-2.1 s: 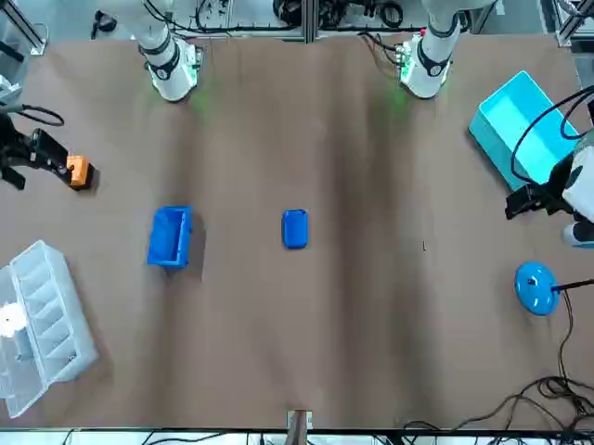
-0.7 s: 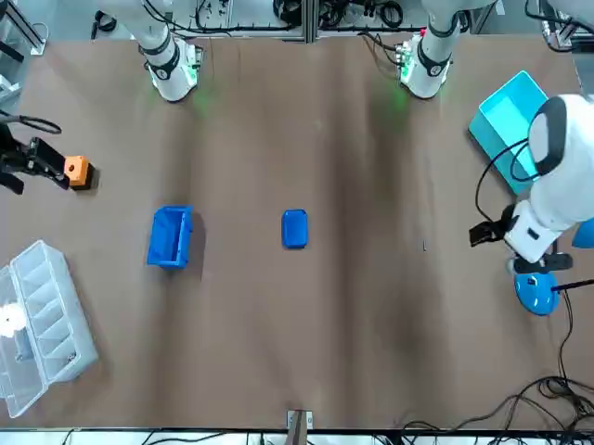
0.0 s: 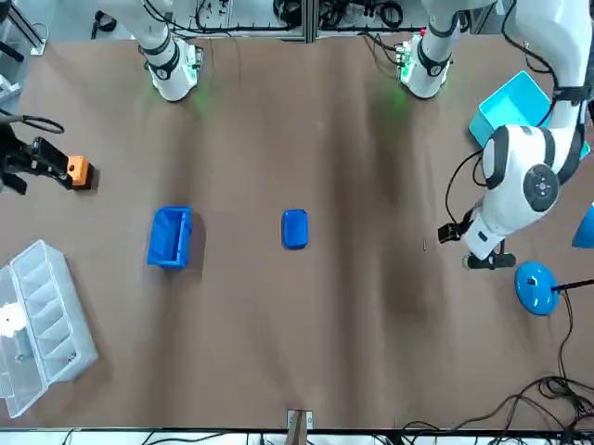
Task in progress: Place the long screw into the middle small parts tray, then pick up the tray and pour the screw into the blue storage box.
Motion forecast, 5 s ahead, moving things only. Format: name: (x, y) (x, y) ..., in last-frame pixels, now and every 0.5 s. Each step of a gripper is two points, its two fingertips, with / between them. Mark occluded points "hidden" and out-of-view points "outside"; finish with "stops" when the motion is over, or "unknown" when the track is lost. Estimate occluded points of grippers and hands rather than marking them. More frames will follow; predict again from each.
long screw: (424, 246) (424, 246) (424, 246) (424, 246) (424, 246) (424, 246) (424, 246) (425, 246) (426, 246) (424, 247) (414, 253)
left gripper: (71, 189)/(73, 178) (68, 190)/(71, 180) (79, 192)/(82, 182) (76, 194)/(79, 184) (72, 195)/(75, 185) (78, 197)/(80, 187) (86, 204)/(89, 194) (75, 205)/(78, 195) (60, 204)/(63, 193) (55, 204)/(58, 193) (51, 204)/(54, 192)
right gripper: (442, 244)/(440, 235) (432, 248)/(430, 239) (427, 248)/(425, 240) (425, 248)/(423, 240) (422, 248)/(422, 241) (423, 248)/(423, 241) (424, 248)/(423, 242) (425, 248)/(424, 243) (426, 248)/(425, 245) (424, 249)/(423, 246) (414, 255)/(413, 252)

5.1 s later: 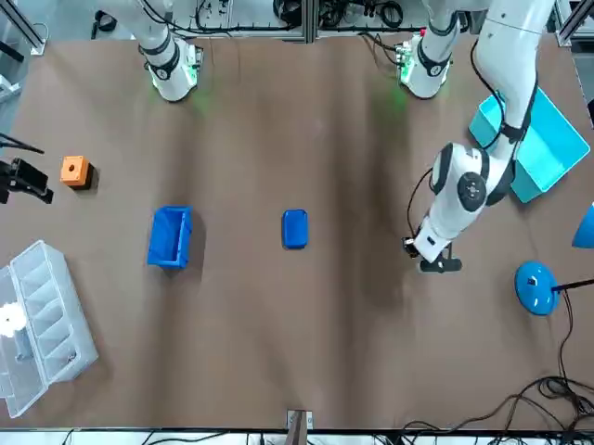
long screw: (412, 254) hidden hidden hidden hidden hidden hidden (293, 230) stops
left gripper: (50, 204)/(53, 192) (42, 200)/(44, 188) (41, 194)/(44, 183) (45, 192)/(48, 181) (50, 192)/(52, 181) (52, 193)/(54, 182) (71, 198)/(74, 188) (112, 214)/(114, 203) (168, 239)/(171, 228) (224, 250)/(226, 238) (265, 249)/(267, 238)
right gripper: (412, 256)/(411, 253) (372, 254)/(371, 251) (330, 247)/(329, 244) (303, 238)/(302, 236) (295, 233)/(294, 230) (293, 233)/(292, 228) (302, 238)/(300, 231) (334, 240)/(331, 233) (393, 233)/(389, 224) (444, 208)/(441, 198) (478, 193)/(476, 184)

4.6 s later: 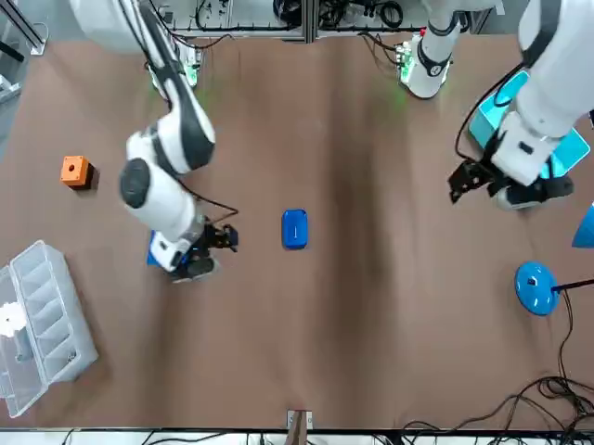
left gripper: (235, 251)/(237, 239) (273, 248)/(275, 237) (281, 241)/(279, 234) (289, 233)/(283, 230) stops
right gripper: (454, 203)/(451, 193) (484, 191)/(482, 182) (489, 187)/(486, 177) (493, 182)/(490, 173) stops

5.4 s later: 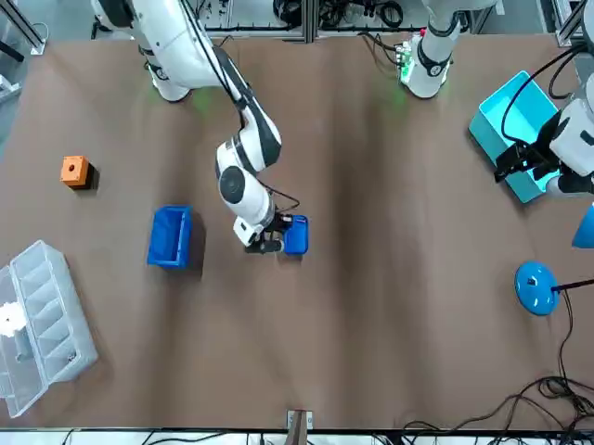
long screw: (294, 235) (271, 241) (237, 264) (196, 268) (169, 260) (163, 243) (155, 234) (147, 228) hidden hidden hidden
small blue parts tray: (296, 235) (273, 240) (239, 263) (198, 267) (170, 259) (164, 242) (156, 233) (147, 227) stops
left gripper: (288, 231)/(284, 232) (263, 234)/(259, 235) (228, 254)/(225, 255) (187, 259)/(183, 260) (159, 251)/(155, 252) (152, 236)/(148, 237) (145, 228)/(142, 230) (138, 223)/(134, 224) stops

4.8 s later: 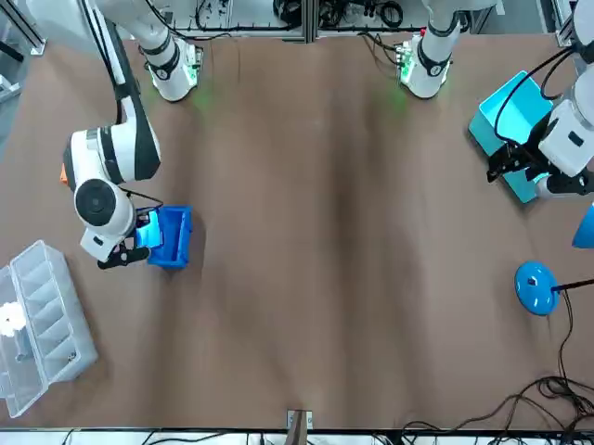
small blue parts tray: (148, 228) (147, 229) (148, 231) hidden hidden hidden (148, 225) (152, 225) (157, 227) (152, 230) (177, 231)
left gripper: (141, 223)/(137, 225) (141, 224)/(137, 226) (142, 226)/(138, 229) (140, 227)/(137, 230) (141, 225)/(139, 228) (146, 221)/(144, 224) (150, 221)/(149, 223) (156, 221)/(155, 223) (162, 222)/(162, 225) (157, 226)/(158, 228) (177, 225)/(177, 228)

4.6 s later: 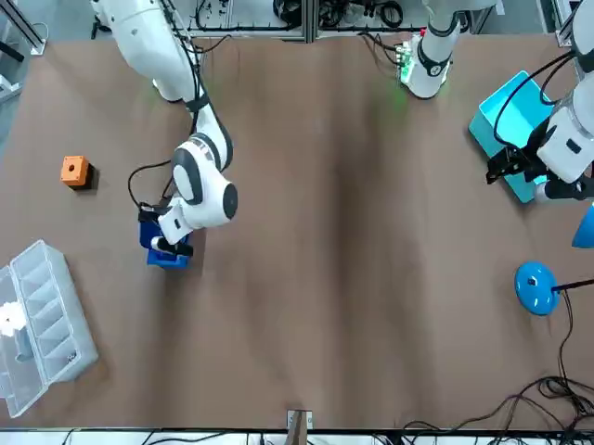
small blue parts tray: (151, 231) (183, 231) (216, 230) (246, 231) (268, 237) (291, 243) (300, 246) stops
left gripper: (156, 226)/(157, 229) (183, 225)/(182, 227) (210, 224)/(207, 226) (236, 225)/(232, 226) (259, 232)/(255, 233) (282, 239)/(278, 240) (292, 242)/(287, 243) (295, 242)/(286, 243) (288, 242)/(277, 243) (234, 248)/(229, 245) (132, 233)/(135, 221)
right gripper: (489, 184)/(486, 175) (492, 188)/(490, 179) (496, 191)/(493, 182) (499, 194)/(496, 185) (501, 195)/(499, 186) (504, 197)/(501, 188) stops

